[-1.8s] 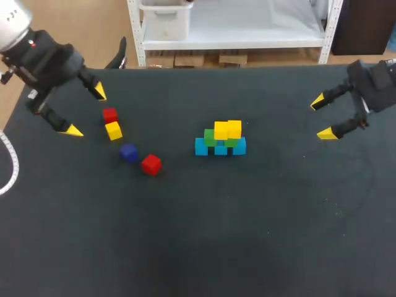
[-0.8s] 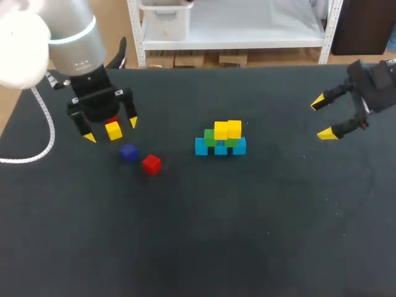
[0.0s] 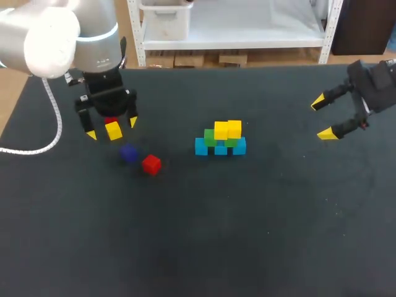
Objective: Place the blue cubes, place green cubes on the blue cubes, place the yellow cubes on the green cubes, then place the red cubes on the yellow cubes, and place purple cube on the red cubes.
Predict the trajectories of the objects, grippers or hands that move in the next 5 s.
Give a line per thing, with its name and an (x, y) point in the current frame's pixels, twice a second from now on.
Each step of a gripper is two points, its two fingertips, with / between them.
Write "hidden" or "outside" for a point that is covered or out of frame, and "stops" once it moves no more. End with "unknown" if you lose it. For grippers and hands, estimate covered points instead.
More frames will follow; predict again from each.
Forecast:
yellow cube: (114, 131) (114, 131) (114, 131) (115, 129) (122, 116) (138, 109) (162, 110) (183, 114) (199, 118) (209, 123) (205, 124)
robot's left gripper: (131, 125)/(97, 136) (128, 121)/(98, 132) (122, 125)/(106, 131) (119, 126)/(109, 130) (122, 110)/(114, 117) (136, 101)/(132, 111) (162, 103)/(160, 112) (184, 107)/(183, 117) (198, 112)/(197, 122) (207, 117)/(206, 127) (203, 117)/(202, 126)

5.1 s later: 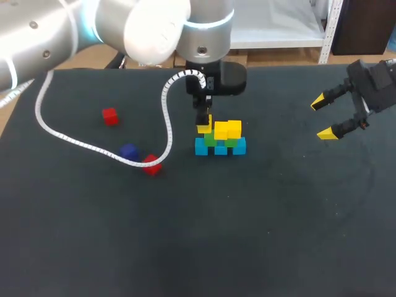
robot's left gripper: (203, 117)/(202, 127) (204, 117)/(204, 126) (205, 118)/(204, 128) (205, 120)/(205, 129) (206, 121)/(206, 131) (206, 122)/(205, 131) (206, 123)/(206, 132) (206, 122)/(205, 133) (205, 114)/(205, 134) (187, 115)/(187, 133) (189, 128)/(189, 128)

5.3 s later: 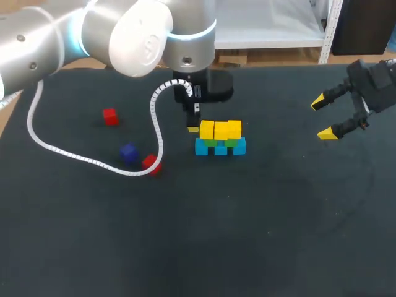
robot's left gripper: (194, 129)/(194, 129) (195, 129)/(195, 129) (188, 124)/(188, 124) (144, 100)/(146, 119) (104, 88)/(109, 116) (107, 91)/(111, 116) (108, 95)/(113, 119) (107, 100)/(112, 123) (102, 104)/(106, 128) (103, 105)/(105, 126) (106, 109)/(107, 120)

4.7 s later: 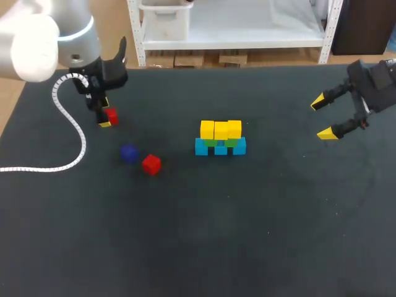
red cube: (111, 117) (111, 118) (122, 109) (144, 102) (178, 103) (200, 110) (212, 117) (218, 121) (217, 120) stops
robot's left gripper: (105, 106)/(106, 124) (107, 111)/(107, 119) (115, 103)/(115, 111) (135, 94)/(136, 103) (174, 95)/(175, 105) (203, 100)/(203, 110) (214, 108)/(214, 118) (213, 113)/(213, 123) (210, 111)/(210, 120) stops

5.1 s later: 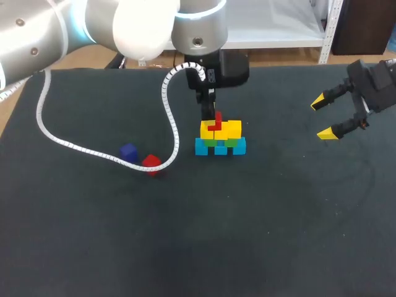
robot's left gripper: (210, 113)/(210, 122) (210, 114)/(210, 123) (210, 113)/(210, 122) (209, 112)/(209, 121) (209, 113)/(209, 122) (209, 113)/(209, 122) (209, 111)/(209, 123) (206, 98)/(206, 122) (183, 92)/(179, 120) (149, 120)/(129, 148) (150, 136)/(129, 165)

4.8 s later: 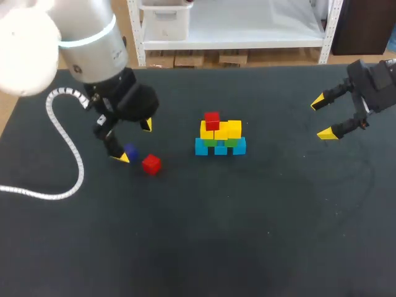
red cube: (152, 165) (152, 165) (152, 165) (152, 165) (152, 166) (176, 171) (226, 176) (256, 184) (269, 189) (271, 193) (269, 195)
robot's left gripper: (147, 129)/(126, 158) (154, 139)/(134, 168) (158, 142)/(141, 170) (157, 152)/(143, 175) (150, 159)/(145, 169) (171, 165)/(170, 176) (219, 169)/(219, 181) (251, 177)/(251, 188) (267, 183)/(266, 194) (266, 186)/(265, 198) (263, 168)/(261, 200)

